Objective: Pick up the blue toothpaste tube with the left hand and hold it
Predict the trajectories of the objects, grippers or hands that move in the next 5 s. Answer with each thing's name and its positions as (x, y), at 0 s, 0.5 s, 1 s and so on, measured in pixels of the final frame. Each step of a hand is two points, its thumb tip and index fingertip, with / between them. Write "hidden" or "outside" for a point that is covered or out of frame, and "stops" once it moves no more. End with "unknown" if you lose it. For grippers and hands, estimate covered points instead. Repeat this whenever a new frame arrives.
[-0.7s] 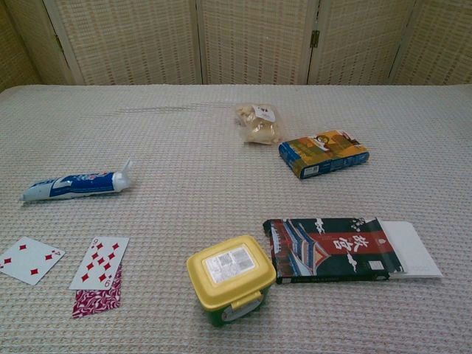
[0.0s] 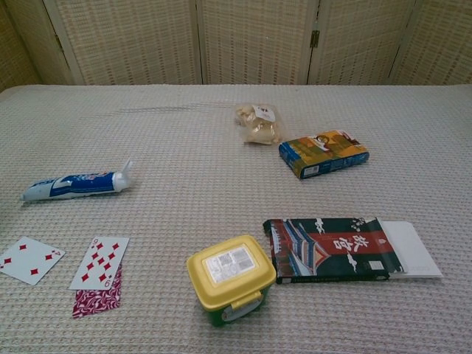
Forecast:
blue toothpaste tube: (78, 185) (78, 185) (78, 185) (79, 184) (78, 185) (77, 185) (84, 179) (110, 157) (155, 130) (183, 128) (190, 128)
left hand: outside (38, 159)/(56, 114) (61, 185)/(76, 138) (65, 193)/(85, 149) (68, 193)/(83, 165) (68, 193)/(77, 173) (73, 189)/(76, 170) (98, 169)/(99, 148) (139, 146)/(141, 121) (165, 146)/(167, 118) (171, 146)/(174, 118)
right hand: outside outside outside outside outside outside outside outside (403, 131)/(337, 46) (333, 137)/(272, 65) (300, 147)/(244, 83)

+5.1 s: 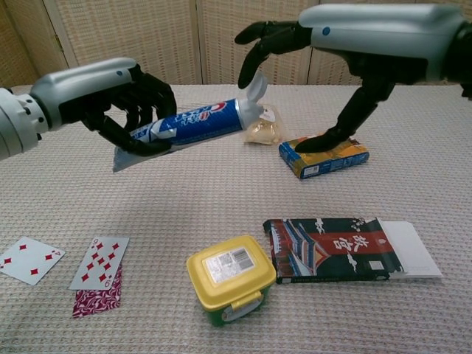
blue toothpaste tube: (190, 128) (190, 125) (188, 112) (201, 103) (212, 99) (216, 99) (216, 94) (213, 89) (205, 91) (172, 121) (133, 160)
left hand: (171, 145)/(174, 117) (169, 143)/(171, 115) (169, 133)/(170, 104) (181, 128)/(180, 97) (190, 126)/(188, 94) (193, 126)/(191, 94) (194, 121)/(190, 90) (192, 117)/(187, 86) (187, 119)/(182, 87) (158, 142)/(154, 116) (123, 172)/(121, 153)
right hand: (296, 149)/(241, 87) (313, 151)/(263, 92) (312, 143)/(263, 82) (265, 106)/(248, 48) (226, 81)/(231, 28) (201, 72)/(213, 26) (183, 53)/(203, 12) (173, 44)/(199, 3) (180, 32)/(205, 1) (245, 35)/(272, 0) (324, 51)/(354, 0)

